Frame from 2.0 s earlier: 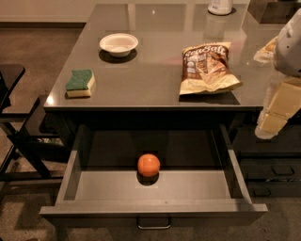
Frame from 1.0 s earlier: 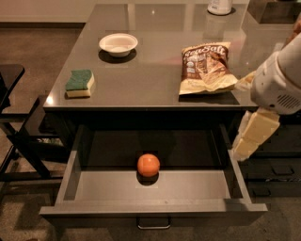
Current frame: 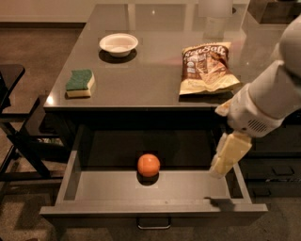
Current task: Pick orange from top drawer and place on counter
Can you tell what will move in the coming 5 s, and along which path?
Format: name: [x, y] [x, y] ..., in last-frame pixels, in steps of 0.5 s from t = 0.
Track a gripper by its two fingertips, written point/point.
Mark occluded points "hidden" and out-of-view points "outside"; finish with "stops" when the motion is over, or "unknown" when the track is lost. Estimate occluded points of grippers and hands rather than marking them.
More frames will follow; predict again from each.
robot gripper: [214, 175]/[217, 111] [201, 183]/[206, 123] [195, 185]/[201, 128] [188, 190]/[196, 134] [174, 193]/[185, 141] [168, 191]/[181, 141] [167, 192]/[181, 142] [159, 188]/[177, 141] [152, 181]/[173, 137] [148, 181]/[170, 138] [146, 182]/[168, 139]

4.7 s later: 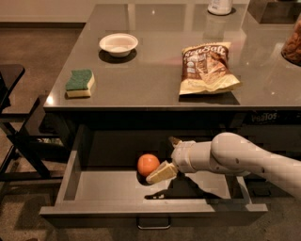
robot gripper: [148, 181]/[170, 138] [144, 182]/[167, 140] [142, 185]/[165, 142] [141, 188]/[164, 143] [138, 190]/[161, 144] [136, 190]/[158, 144] [137, 183]/[155, 146] [137, 175]/[150, 149] [137, 173]/[149, 151] stops

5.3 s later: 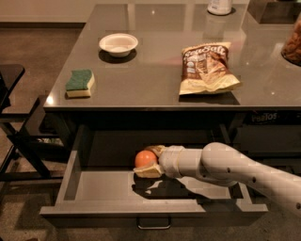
orange: [146, 161] [144, 153] [140, 145] [139, 138] [137, 130] [136, 122] [135, 111] [136, 93] [137, 85] [136, 83] [127, 76]
robot gripper: [135, 170]/[146, 148] [131, 162]/[144, 139] [127, 155]/[140, 131] [125, 148]/[139, 123] [123, 141]/[137, 115] [121, 134]/[135, 106] [119, 122]/[134, 95] [122, 104]/[135, 79] [124, 96]/[137, 72] [124, 94]/[136, 70] [117, 88]/[127, 64]

